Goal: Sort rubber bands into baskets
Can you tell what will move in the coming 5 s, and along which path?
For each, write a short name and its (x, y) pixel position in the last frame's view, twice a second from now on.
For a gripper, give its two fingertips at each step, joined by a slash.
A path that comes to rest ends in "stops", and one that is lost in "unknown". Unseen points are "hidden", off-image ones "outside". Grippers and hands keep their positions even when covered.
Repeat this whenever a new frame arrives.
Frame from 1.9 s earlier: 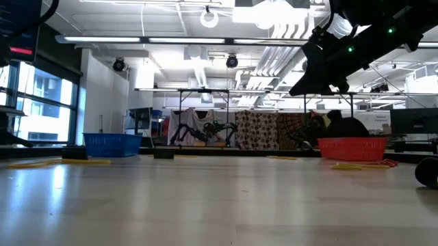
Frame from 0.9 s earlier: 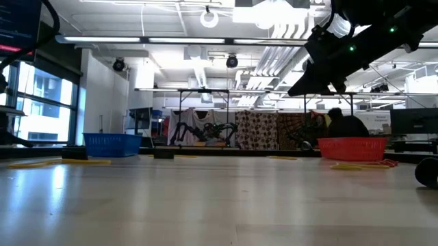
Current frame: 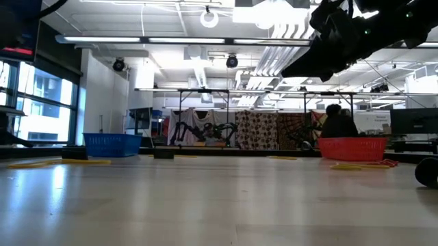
wide black rubber band: hidden hidden hidden (67, 170) (92, 174) (96, 174) (96, 174) (93, 166) (130, 100) (126, 95) hidden
thin red rubber band: hidden hidden (4, 125) (3, 175) stops
robot's left gripper: outside (8, 100)/(8, 100) (20, 69)/(19, 69) (38, 75)/(35, 73) (70, 103)/(55, 97) (110, 123)/(83, 127) (83, 148)/(45, 156) (81, 175)/(71, 178) (129, 103)/(128, 103) (126, 90)/(126, 90) (113, 119)/(113, 119)

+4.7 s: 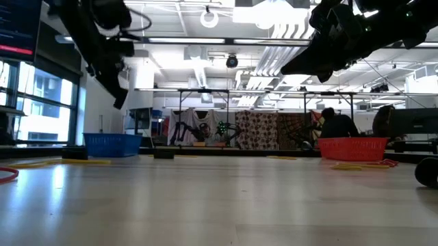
robot's left gripper: (121, 100)/(121, 100) (113, 126)/(113, 126) (117, 131)/(117, 131) (116, 140)/(116, 140) (114, 138)/(116, 139) (131, 115)/(134, 116) (150, 101)/(150, 99) (176, 86)/(174, 80) (170, 65)/(164, 56) (165, 59)/(157, 48) (162, 56)/(153, 43)
robot's right gripper: (281, 72)/(281, 72) (281, 71)/(281, 71) (282, 73)/(282, 73) (283, 74)/(283, 74) (283, 74)/(283, 74) (281, 75)/(281, 75) (268, 93)/(268, 93) (279, 97)/(279, 99) (364, 85)/(359, 95) outside outside

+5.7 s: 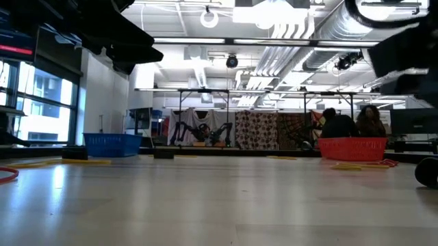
robot's left gripper: (162, 56)/(153, 43) (161, 57)/(153, 44) (161, 57)/(152, 44) (161, 57)/(153, 44) (161, 57)/(153, 44) (161, 57)/(153, 44) (161, 57)/(153, 44) (161, 57)/(152, 44) (161, 57)/(153, 44) (159, 59)/(150, 46) (136, 68)/(122, 55)

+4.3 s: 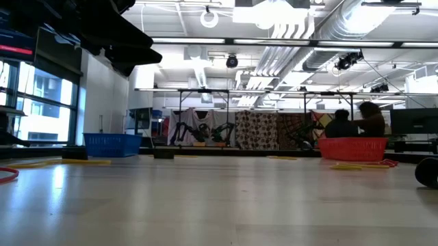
thin red rubber band: (3, 175) (3, 175) (3, 175) (3, 175) (3, 175) (3, 174) (3, 172) (64, 155) (159, 108) (187, 78) (200, 93)
robot's left gripper: (160, 57)/(152, 44) (157, 60)/(147, 46) (82, 55)/(70, 48) outside outside outside outside (60, 146)/(60, 146) (170, 93)/(170, 93) (188, 76)/(188, 76) (193, 63)/(193, 62)
robot's right gripper: outside outside outside (325, 99)/(325, 99) (280, 96)/(280, 96) (277, 95)/(277, 95) (272, 89)/(272, 89) (248, 57)/(248, 59) (210, 88)/(216, 94) (184, 87)/(190, 95) (189, 95)/(189, 95)

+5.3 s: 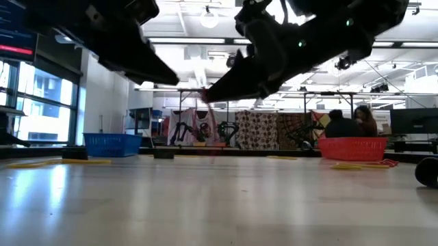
thin red rubber band: (205, 124) (240, 92) (288, 83) (325, 96) (339, 122) hidden hidden hidden hidden hidden hidden
robot's left gripper: (178, 81)/(176, 78) (169, 79)/(163, 74) (180, 81)/(180, 81) (204, 69)/(204, 69) (197, 65)/(197, 65) (198, 67)/(198, 67) (186, 88)/(186, 88) (168, 110)/(168, 110) (169, 125)/(169, 125) (169, 133)/(169, 134) (174, 143)/(175, 144)
robot's right gripper: (204, 100)/(204, 100) (236, 65)/(237, 65) (288, 46)/(288, 46) (331, 65)/(331, 65) (344, 107)/(344, 107) (354, 134)/(354, 134) (353, 137)/(357, 135) (343, 131)/(343, 131) (323, 110)/(323, 110) (302, 93)/(302, 93) (297, 95)/(297, 95)

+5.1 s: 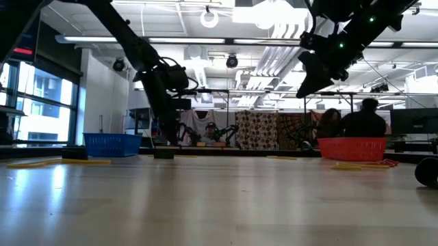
thin yellow rubber band: (172, 156) (172, 156) (172, 156) (172, 156) (172, 156) (172, 156) (172, 156) (172, 156) (183, 143) (205, 128) (214, 118)
robot's left gripper: (174, 144)/(175, 145) (170, 152)/(170, 153) (169, 157)/(170, 158) (175, 142)/(175, 142) (180, 132)/(180, 132) (168, 147)/(169, 148) (164, 155)/(165, 155) (166, 155)/(166, 155) (177, 136)/(177, 136) (203, 102)/(203, 102) (219, 87)/(219, 87)
robot's right gripper: (297, 97)/(297, 97) (297, 102)/(297, 102) (297, 102)/(297, 102) (295, 99)/(295, 99) (290, 90)/(291, 90) (290, 89)/(291, 90) (290, 89)/(291, 90) (290, 89)/(291, 90) (284, 91)/(285, 92) (240, 103)/(243, 103) (227, 93)/(234, 97)

